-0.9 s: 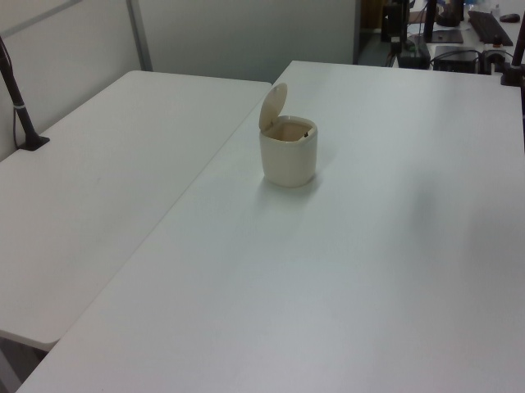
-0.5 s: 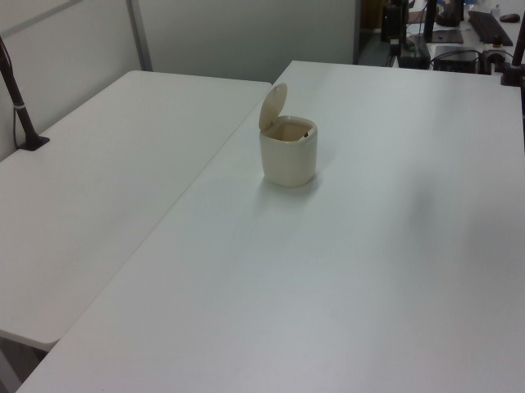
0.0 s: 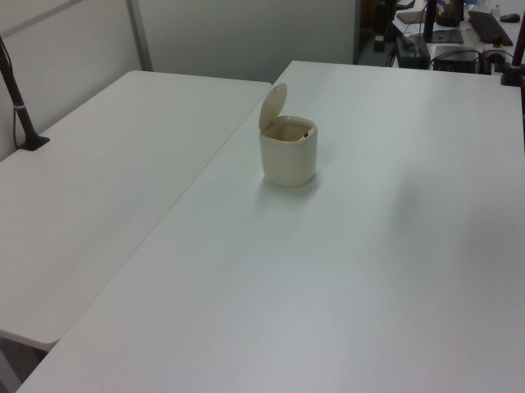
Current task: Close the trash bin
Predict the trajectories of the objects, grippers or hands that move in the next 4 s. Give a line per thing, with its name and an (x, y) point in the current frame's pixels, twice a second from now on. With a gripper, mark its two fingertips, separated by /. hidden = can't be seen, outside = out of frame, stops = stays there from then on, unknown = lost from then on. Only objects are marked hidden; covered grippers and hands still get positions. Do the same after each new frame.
cream trash bin lid: (273, 106) (273, 106) (273, 106) (273, 106) (273, 106) (273, 106) (283, 121) (288, 128) (289, 129)
gripper: (385, 39)/(378, 52) (346, 35)/(335, 43) (292, 53)/(287, 55) (276, 62)/(273, 64) (272, 78)/(269, 79) (267, 80)/(266, 81) (283, 113)/(282, 113) (290, 132)/(290, 132) (306, 114)/(304, 116)

